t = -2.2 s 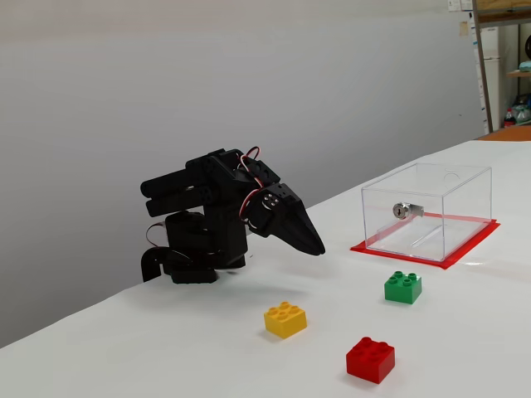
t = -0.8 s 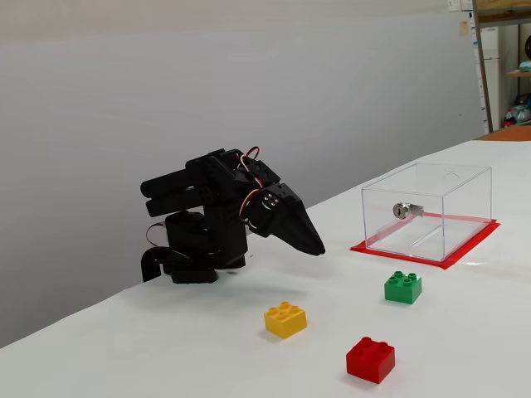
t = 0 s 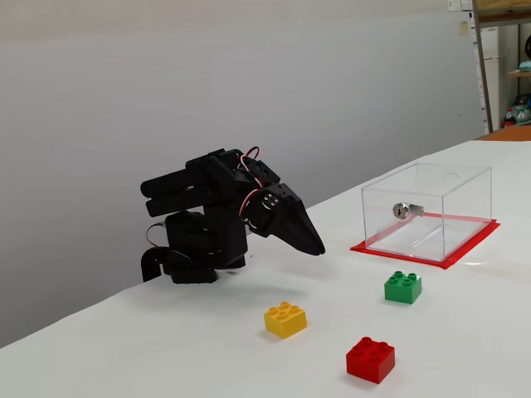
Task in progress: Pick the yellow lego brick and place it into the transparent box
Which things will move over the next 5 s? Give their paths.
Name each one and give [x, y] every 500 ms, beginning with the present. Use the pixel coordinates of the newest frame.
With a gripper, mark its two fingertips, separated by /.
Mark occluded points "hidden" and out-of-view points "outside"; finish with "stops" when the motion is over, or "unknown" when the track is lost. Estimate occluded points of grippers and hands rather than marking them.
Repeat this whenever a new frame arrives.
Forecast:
gripper: [316, 268]/[316, 268] [316, 268]/[316, 268] [324, 225]/[324, 226] [304, 229]/[304, 229] [273, 233]/[246, 241] [258, 236]/[223, 245] [267, 261]/[231, 271] [289, 281]/[256, 293] [290, 293]/[255, 306] [294, 299]/[246, 318] [294, 316]/[247, 336]

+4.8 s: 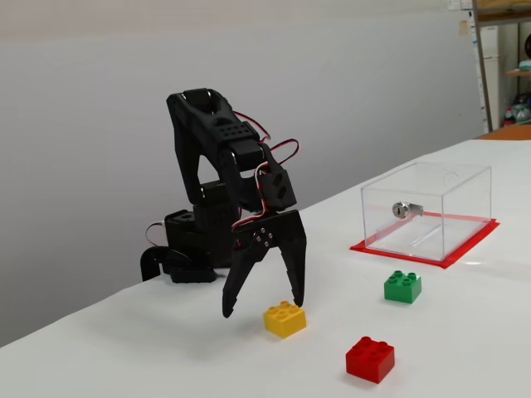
yellow lego brick: [285, 319] [285, 319] [285, 319] [291, 317] [310, 291] [344, 219] [372, 157] [389, 143] [405, 148] [423, 166] [445, 203]
gripper: [295, 308]/[248, 328] [303, 316]/[257, 337] [305, 320]/[260, 341] [306, 323]/[290, 331] [315, 315]/[301, 323] [361, 214]/[355, 219] [378, 149]/[379, 151] [404, 142]/[409, 144] [413, 154]/[420, 156] [416, 151]/[424, 154] [416, 151]/[429, 156]

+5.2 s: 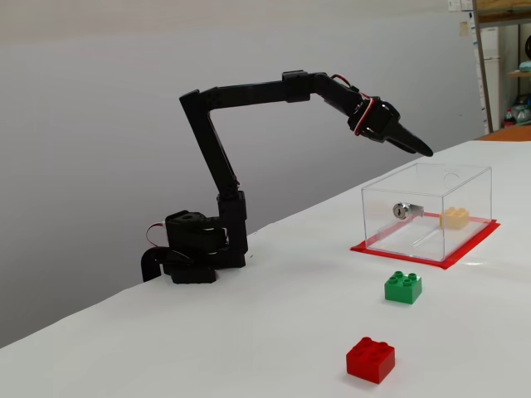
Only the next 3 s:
gripper: [416, 151]/[429, 156] [417, 137]/[417, 137] [378, 155]/[378, 155] [330, 206]/[330, 206] [317, 236]/[317, 236] [315, 263]/[315, 263] [315, 269]/[314, 269]

